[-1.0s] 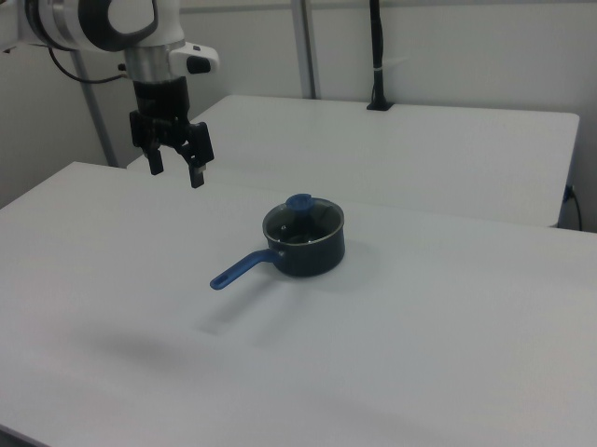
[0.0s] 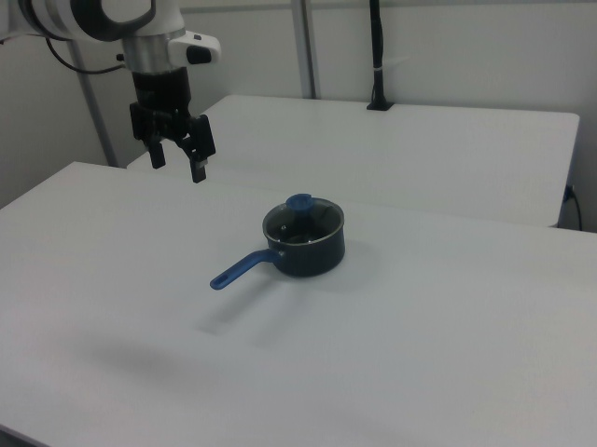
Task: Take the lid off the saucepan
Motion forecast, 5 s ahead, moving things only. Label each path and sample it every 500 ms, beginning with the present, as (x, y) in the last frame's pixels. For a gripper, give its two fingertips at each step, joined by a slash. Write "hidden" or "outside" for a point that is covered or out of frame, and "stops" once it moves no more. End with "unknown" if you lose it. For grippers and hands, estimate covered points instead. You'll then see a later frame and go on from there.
glass lid with blue knob: (303, 219) (303, 219) (303, 219) (303, 219) (303, 219) (303, 219) (303, 218) (304, 217) (319, 202) (362, 231) (407, 279)
gripper: (199, 180)/(162, 168) (220, 183)/(184, 171) (273, 197)/(243, 182) (308, 195)/(285, 174) (310, 208)/(292, 186) (313, 215)/(297, 192) (307, 212)/(296, 196) (308, 210)/(298, 195) (314, 185)/(301, 170) (382, 219)/(368, 202) (415, 273)/(401, 252)

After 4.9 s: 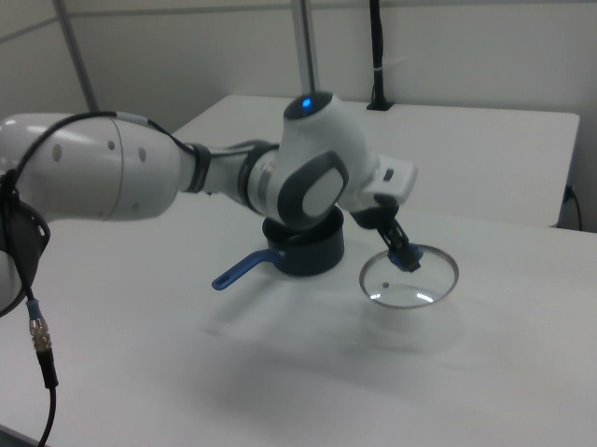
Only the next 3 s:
glass lid with blue knob: (409, 275) (400, 295) (394, 312) stops
gripper: (416, 267)/(402, 246) (404, 299)/(390, 278) (401, 305)/(388, 284) (399, 315)/(382, 284) (336, 260)/(318, 234) (225, 196)/(201, 179) (198, 192)/(167, 180)

